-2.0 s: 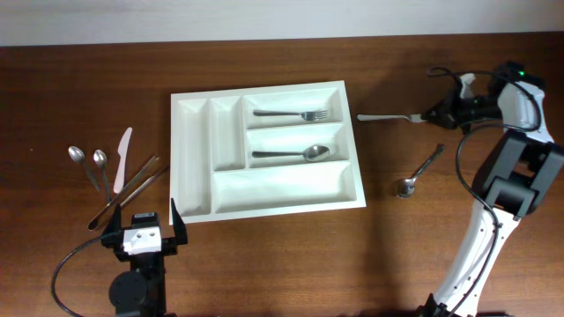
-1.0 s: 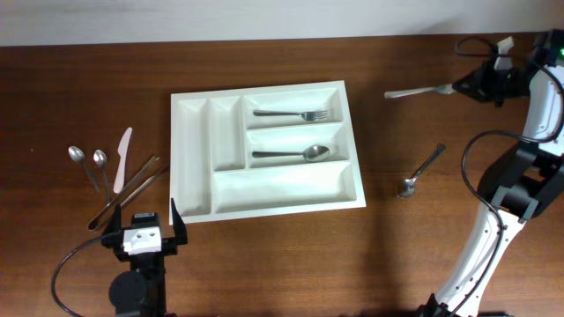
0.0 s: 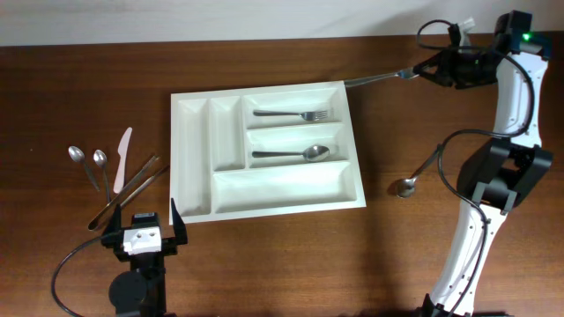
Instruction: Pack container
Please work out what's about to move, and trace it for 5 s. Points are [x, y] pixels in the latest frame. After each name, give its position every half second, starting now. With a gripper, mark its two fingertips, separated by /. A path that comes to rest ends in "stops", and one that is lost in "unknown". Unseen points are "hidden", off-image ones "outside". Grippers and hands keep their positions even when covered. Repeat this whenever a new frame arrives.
metal fork: [382, 77] [355, 89] [328, 100] [300, 111] [289, 122] stops
robot's right gripper: [412, 70]/[412, 70] [361, 81]/[361, 81] [331, 91]/[331, 91] [319, 97]/[327, 97] [320, 102]/[339, 101] [383, 88]/[413, 89] [416, 81]/[448, 86] [418, 91]/[449, 95] [418, 121]/[448, 126] [421, 120]/[451, 129] [412, 123]/[440, 135]

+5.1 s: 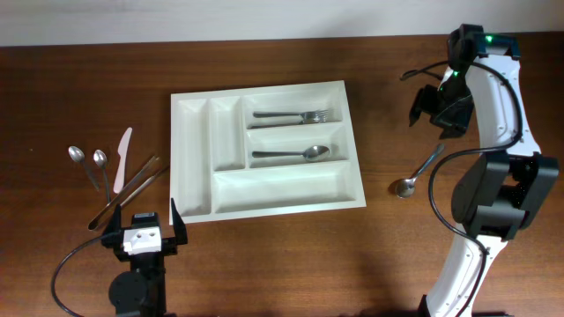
large metal spoon: [420, 172] [420, 172] [420, 172] [420, 172] [419, 171] [418, 170] [417, 168] [417, 165] [417, 162] [422, 144] [425, 127]
robot's right gripper: [411, 125]/[438, 137] [407, 140]/[429, 157] [411, 155]/[432, 172] [408, 170]/[428, 185] [413, 171]/[423, 178] [410, 168]/[416, 171] [413, 168]/[413, 169] [413, 164]/[413, 164] [413, 161]/[413, 161] [419, 140]/[420, 140] [421, 122]/[421, 122]

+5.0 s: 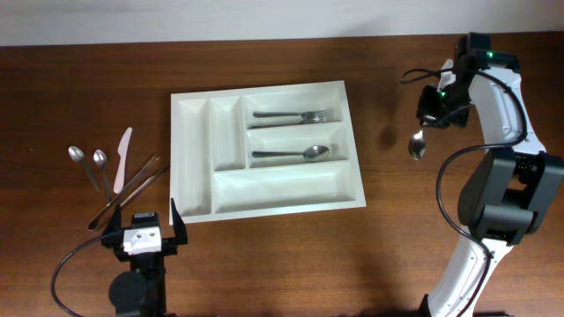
large metal spoon: [425, 127] [381, 122] [345, 132] [310, 141] [297, 146] [296, 150] stops
robot's right gripper: [421, 122]/[421, 122] [374, 119]/[374, 119] [338, 125]/[338, 125] [295, 140]/[295, 140] [299, 145]/[299, 145] [292, 144]/[303, 159] [276, 131]/[291, 145] [289, 81]/[318, 90] [407, 64]/[444, 72] [399, 76]/[439, 80] [395, 78]/[434, 82]

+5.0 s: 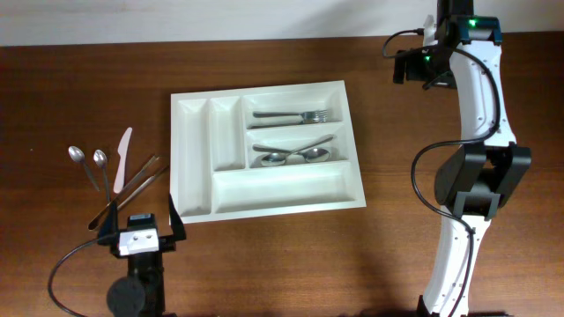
robot's left gripper: [116, 202]/[167, 195] [95, 191]/[149, 178] [119, 192]/[167, 176] [166, 186]/[204, 172] [116, 217]/[155, 187] [82, 219]/[127, 200] [98, 199]/[138, 207] [105, 182]/[140, 196] [112, 191]/[145, 205] [120, 204]/[140, 211] [129, 206]/[133, 207]

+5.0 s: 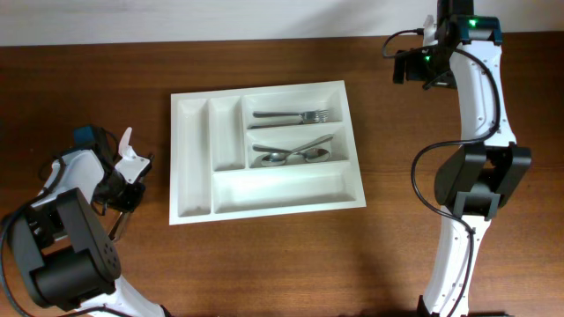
metal tongs: [130, 197] [139, 185] [137, 170] [163, 157] [213, 146] [264, 136] [269, 151] [274, 166] [279, 180] [281, 187] [281, 185]
robot's left gripper: [129, 206]/[133, 207] [140, 190]/[144, 190] [139, 182]/[143, 182] [122, 154]/[126, 154] [156, 118]/[160, 120] [266, 139]/[267, 143] [264, 181]/[265, 185] [269, 172]/[270, 176] [272, 179]/[273, 183] [272, 174]/[275, 193] [278, 110]/[285, 129]

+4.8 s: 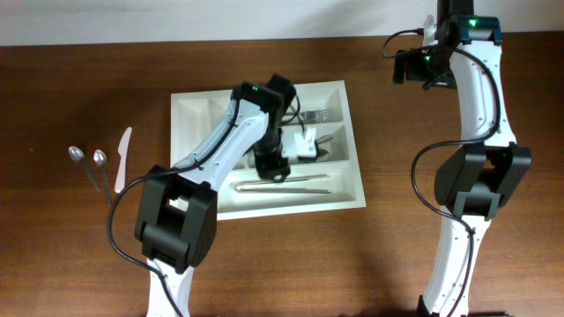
white plastic knife: [123, 159] [123, 159] [123, 159] [123, 159] [123, 159] [124, 160] [126, 160] [127, 159] [129, 134] [156, 103] [206, 102]
robot's left gripper: [279, 157]/[282, 176] [195, 85]/[218, 100] [99, 134]/[128, 126] [119, 164]/[148, 160] [116, 165]/[143, 165] [117, 182]/[141, 181] [125, 184]/[134, 184] [126, 184]/[132, 184] [124, 166]/[131, 165] [155, 120]/[162, 119] [215, 124]/[222, 123]

